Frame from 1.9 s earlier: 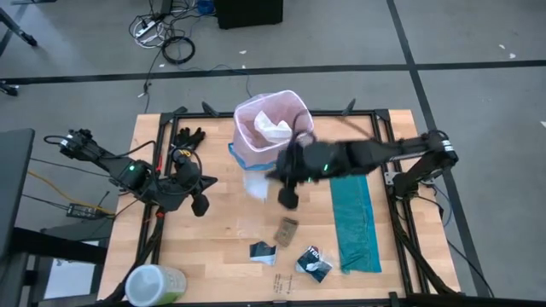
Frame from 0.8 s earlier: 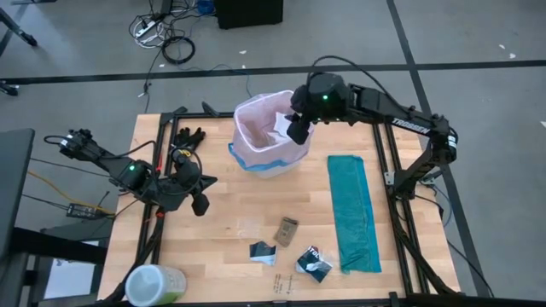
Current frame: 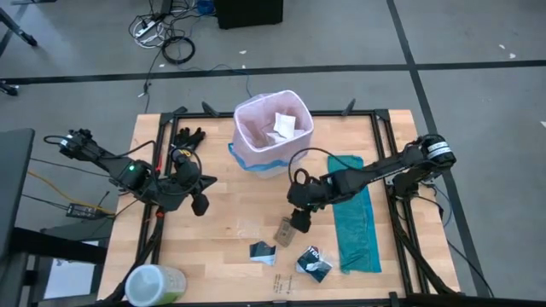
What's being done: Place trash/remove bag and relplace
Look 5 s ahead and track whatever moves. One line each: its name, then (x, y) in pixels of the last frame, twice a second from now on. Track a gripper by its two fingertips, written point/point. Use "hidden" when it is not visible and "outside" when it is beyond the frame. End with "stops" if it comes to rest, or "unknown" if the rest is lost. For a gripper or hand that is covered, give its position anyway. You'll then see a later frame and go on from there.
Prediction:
brown cardboard piece: (286, 231) (286, 232) (285, 228) (276, 194) (282, 112) (272, 135) stops
robot's right gripper: (291, 216)/(295, 204) (285, 225)/(289, 214) (291, 218)/(291, 218) (281, 179)/(281, 179) (289, 101)/(289, 101) (275, 115)/(281, 106) (302, 209)/(305, 195) (313, 251)/(315, 236) (314, 257)/(314, 247) (309, 235)/(309, 235) (306, 228)/(306, 223)

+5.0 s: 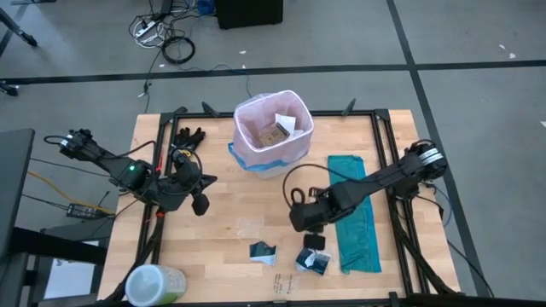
dark wrapper with white lettering: (313, 260) (310, 258) (307, 256) (291, 238) (260, 203) (251, 159) (269, 120) (281, 127) stops
robot's right gripper: (306, 228)/(306, 223) (310, 249)/(310, 235) (310, 253)/(310, 249) (291, 233)/(291, 233) (269, 199)/(269, 199) (247, 158)/(247, 158) (274, 109)/(274, 109) (275, 138)/(279, 125) (309, 231)/(311, 218) (313, 242)/(318, 232) (311, 232)/(311, 232)

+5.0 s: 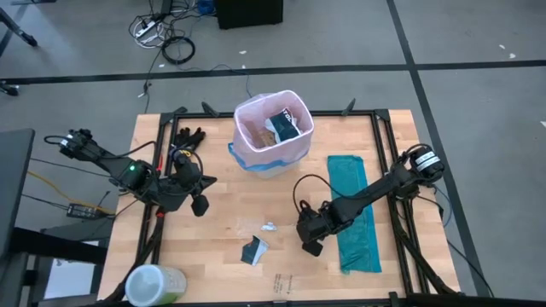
small white scrap: (269, 227) (269, 227) (269, 227) (269, 227) (269, 227) hidden hidden (269, 158) (272, 123) (266, 124) (262, 130)
crumpled clear plastic: hidden (275, 168) (273, 135) (269, 137) stops
robot's right gripper: (311, 232)/(311, 232) (282, 179)/(282, 179) (275, 120)/(276, 119) (258, 146)/(260, 133) (269, 220)/(269, 206) (270, 236)/(271, 224) (269, 223)/(269, 223) (263, 179)/(263, 179) (274, 114)/(275, 113) (266, 138)/(271, 125) (253, 214)/(254, 201)

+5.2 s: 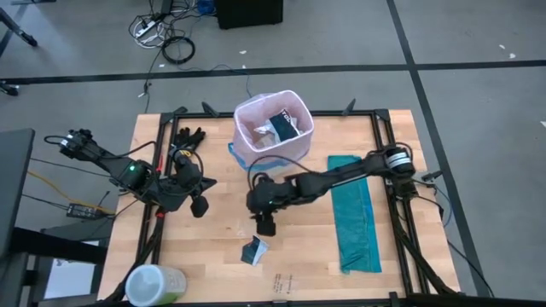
small clear plastic bag: (248, 227) (248, 227) (254, 207) (259, 186) (264, 169) (266, 155) (268, 142) (270, 134) stops
clear bag with black print: (283, 284) (283, 284) (283, 284) (283, 284) (283, 284) (283, 284) (283, 284) (283, 284) (283, 284) (284, 275) (286, 232)
robot's left gripper: (216, 182)/(217, 182) (216, 182)/(217, 183) (217, 185)/(217, 186) (218, 186)/(218, 186) (219, 186)/(219, 186) (219, 186)/(219, 186) (219, 186)/(219, 186) (219, 189)/(219, 189) (219, 190)/(219, 190) stops
robot's right gripper: (249, 219)/(250, 207) (251, 230)/(251, 218) (260, 224)/(260, 223) (257, 205)/(257, 205) (270, 136)/(270, 136) (270, 129)/(275, 120) (271, 211)/(271, 196) (279, 271)/(276, 256) (289, 286)/(286, 271) (287, 289)/(287, 281) (293, 261)/(293, 261)

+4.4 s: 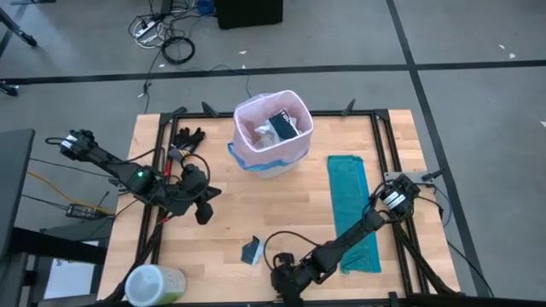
dark and silver wrapper piece: (254, 251) (254, 251) (254, 251) (254, 251) (254, 251) (254, 251) (254, 251) (254, 251) (254, 252) (253, 254) (260, 217)
clear bag with black print: (283, 284) (285, 241) (287, 198) (286, 163) (282, 135) stops
robot's left gripper: (222, 192)/(222, 192) (223, 192)/(223, 192) (225, 192)/(225, 192) (233, 190)/(234, 191) (239, 162)/(239, 163) (239, 151)/(239, 151) (243, 169)/(243, 169) (243, 175)/(243, 175) stops
robot's right gripper: (286, 294)/(285, 281) (290, 272)/(290, 272) (289, 214)/(289, 214) (292, 122)/(292, 122) (282, 117)/(282, 116) (282, 142)/(282, 131) (273, 211)/(274, 201) (263, 238)/(266, 229) (261, 245)/(264, 236) (260, 247)/(260, 246) (255, 214)/(255, 214)

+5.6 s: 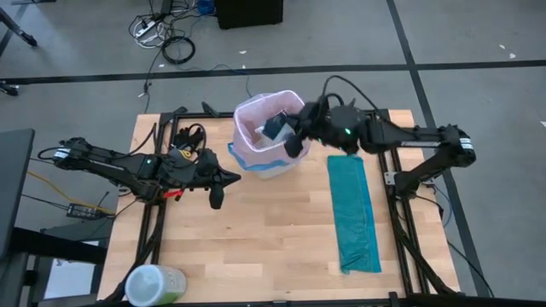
robot's left gripper: (241, 177)/(241, 177) (240, 168)/(240, 169) (223, 147)/(225, 148) (225, 147)/(230, 148) (231, 151)/(236, 152) (232, 150)/(237, 151) (239, 149)/(240, 149) (241, 148)/(241, 148) (238, 147)/(238, 147) (230, 149)/(231, 148) (235, 149)/(236, 148)
robot's right gripper: (282, 115)/(282, 115) (280, 116)/(283, 111) (297, 101)/(306, 89) (306, 109)/(314, 97) (305, 114)/(312, 102) (305, 114)/(312, 102) (305, 115)/(311, 103) (306, 116)/(310, 107) (306, 120)/(310, 112) (307, 133)/(312, 121) (307, 134)/(312, 121)

